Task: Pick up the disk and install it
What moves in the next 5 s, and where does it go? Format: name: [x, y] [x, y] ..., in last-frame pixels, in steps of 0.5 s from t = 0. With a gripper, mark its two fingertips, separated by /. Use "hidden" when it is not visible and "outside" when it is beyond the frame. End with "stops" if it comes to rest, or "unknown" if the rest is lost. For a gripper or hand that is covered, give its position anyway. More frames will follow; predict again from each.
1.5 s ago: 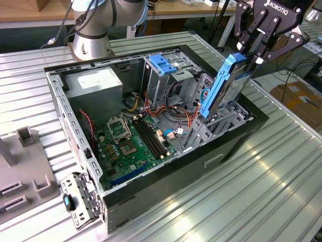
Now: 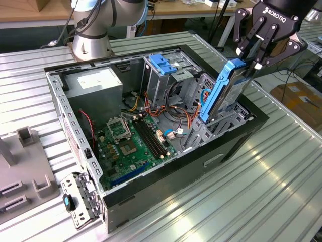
hard disk in blue caddy: [228, 88] [228, 88] [228, 89] [228, 89] [227, 91] [225, 93] [225, 95] [224, 97] [222, 99] [220, 103] [218, 108]
gripper: [239, 67]/[248, 74] [239, 67]/[248, 75] [239, 67]/[248, 75] [238, 68]/[247, 76] [237, 69]/[246, 77] [235, 73]/[244, 80] [234, 74]/[243, 82] [233, 77]/[242, 85] [231, 81]/[239, 88] [228, 85]/[237, 92] [225, 90]/[233, 97]

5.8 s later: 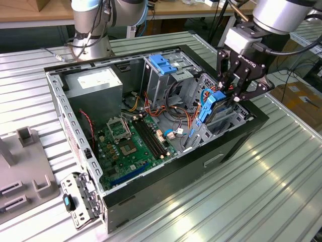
hard disk in blue caddy: [215, 112] [214, 115] [213, 117] [211, 120] [208, 126] stops
gripper: [221, 97]/[229, 104] [219, 100]/[227, 107] [219, 102]/[226, 109] [218, 102]/[226, 109] [216, 102]/[225, 112] [215, 104]/[224, 113] [213, 105]/[223, 114] [214, 104]/[223, 114] [214, 104]/[223, 113] [215, 103]/[224, 112] [215, 102]/[225, 111]

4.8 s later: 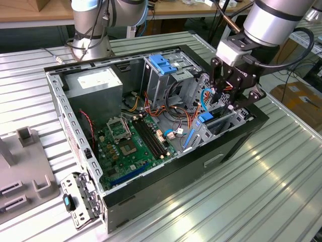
gripper: [215, 102]/[224, 111] [215, 101]/[225, 111] [216, 101]/[225, 110] [216, 101]/[225, 110] [216, 100]/[226, 110] [216, 100]/[226, 110] [216, 100]/[226, 109] [216, 100]/[226, 109] [216, 98]/[225, 107] [214, 96]/[223, 105] [212, 94]/[221, 103]

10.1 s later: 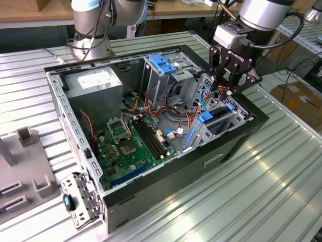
gripper: [214, 90]/[223, 98] [214, 90]/[223, 98] [218, 93]/[219, 95] [218, 93]/[219, 95] [218, 93]/[219, 95] [218, 94]/[219, 96] [218, 96]/[220, 97] [218, 96]/[220, 98] [218, 96]/[220, 98] [218, 97]/[220, 98] [219, 99]/[221, 101]

